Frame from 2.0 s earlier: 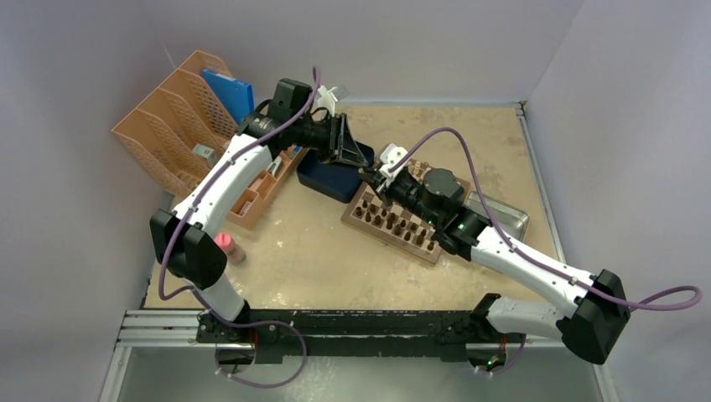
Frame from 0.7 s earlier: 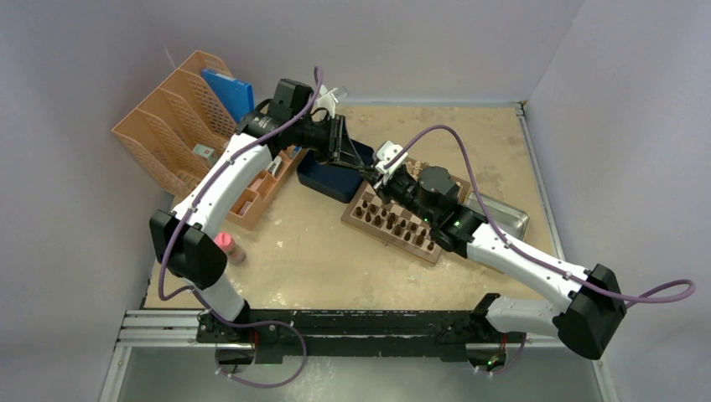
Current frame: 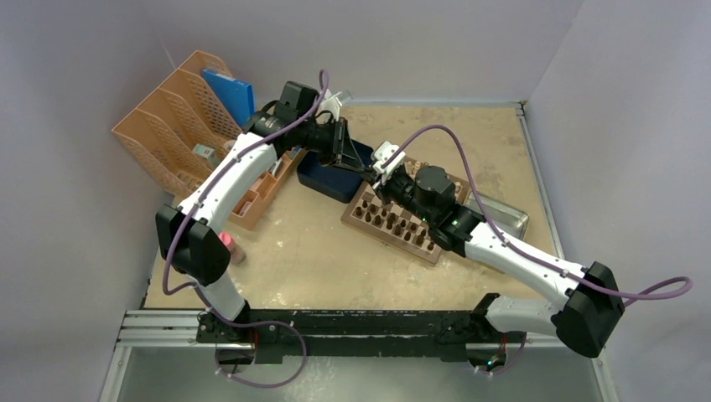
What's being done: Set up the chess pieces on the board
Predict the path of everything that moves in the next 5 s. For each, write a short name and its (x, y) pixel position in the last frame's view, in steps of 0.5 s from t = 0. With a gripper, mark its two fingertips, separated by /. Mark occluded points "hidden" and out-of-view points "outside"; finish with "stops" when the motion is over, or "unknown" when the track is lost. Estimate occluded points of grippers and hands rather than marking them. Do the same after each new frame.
robot's left gripper: (363, 169)/(365, 168) (371, 166)/(373, 167) (394, 179)/(396, 179) (400, 188)/(403, 189) (399, 183)/(407, 186) (378, 162)/(384, 163) (371, 165)/(378, 165) (323, 168)/(335, 167) (319, 179)/(335, 179) stops
robot's right gripper: (361, 173)/(363, 171) (374, 174)/(392, 159) (407, 163)/(429, 156) (423, 161)/(446, 158) (410, 160)/(432, 160) (387, 171)/(402, 171) (389, 174)/(398, 175) (401, 185)/(406, 186) stops

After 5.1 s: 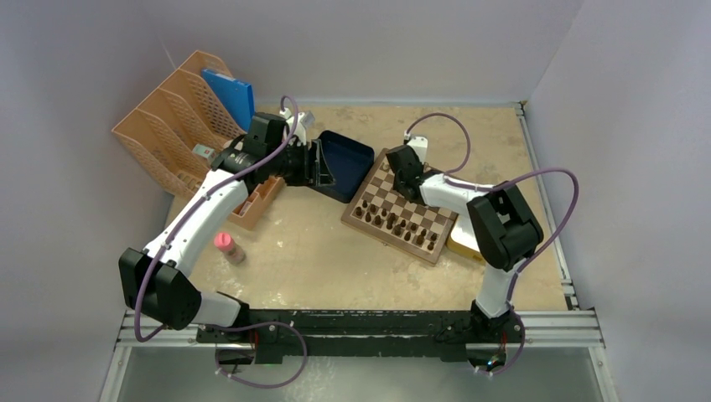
light wooden chess piece: hidden hidden hidden (364, 178) hidden hidden hidden hidden hidden (359, 162) (384, 143)
robot's left gripper: (319, 181)/(334, 181) (319, 179)/(334, 179) (319, 177)/(334, 177) (333, 167)/(343, 170) (339, 184)/(340, 202) (357, 190)/(353, 209) (357, 196)/(354, 208) (356, 191)/(355, 197) (356, 167)/(357, 172) (350, 155)/(359, 175) (326, 179)/(341, 195)
robot's right gripper: (403, 181)/(408, 182) (404, 181)/(406, 182) (399, 182)/(401, 182) (375, 181)/(377, 180) (360, 201)/(360, 200) (355, 207)/(355, 205) (354, 204)/(355, 203) (352, 196)/(353, 194) (353, 170)/(354, 169) (356, 169)/(357, 168) (389, 139)/(390, 139)

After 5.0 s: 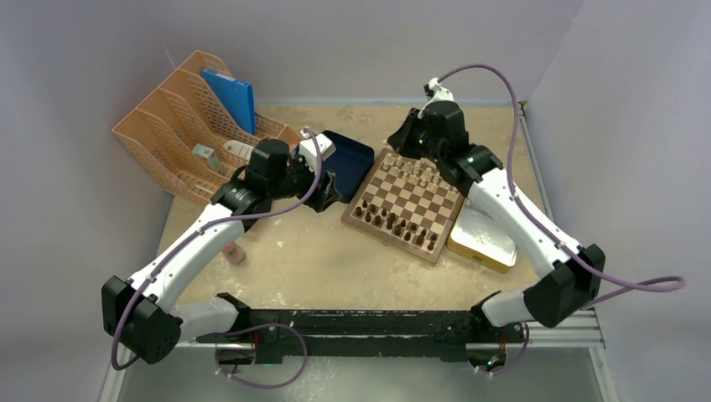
light wooden chess piece: (386, 142) hidden hidden hidden hidden hidden hidden hidden hidden (442, 189) (442, 189)
robot's left gripper: (324, 179)/(340, 195) (309, 189)/(330, 200) (305, 191)/(326, 202) (303, 189)/(325, 201) stops
robot's right gripper: (392, 139)/(393, 139) (439, 164)/(441, 165) (444, 181)/(445, 182) (444, 184)/(446, 185) (445, 183)/(447, 184) (444, 185)/(446, 185) (444, 187)/(446, 188) (444, 187)/(445, 188) (443, 184)/(445, 185) (443, 185)/(445, 185) (438, 183)/(451, 186)

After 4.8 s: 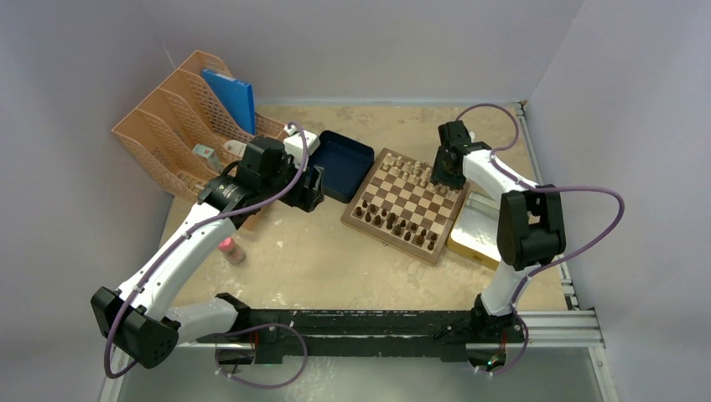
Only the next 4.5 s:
robot's left gripper: (300, 185)/(323, 197) (300, 185)/(323, 197) (298, 185)/(321, 196) (288, 181)/(312, 192) (284, 182)/(309, 192) (283, 181)/(308, 191) (284, 182)/(309, 192) (297, 179)/(322, 183) (292, 181)/(316, 179) (289, 185)/(313, 182)
robot's right gripper: (438, 183)/(451, 186) (440, 184)/(449, 186) (442, 178)/(448, 179) (403, 176)/(405, 176) (404, 178)/(405, 178) (404, 177)/(405, 177) (403, 177)/(404, 176) (396, 154)/(414, 154) (414, 154)/(445, 156) (416, 170)/(445, 174)

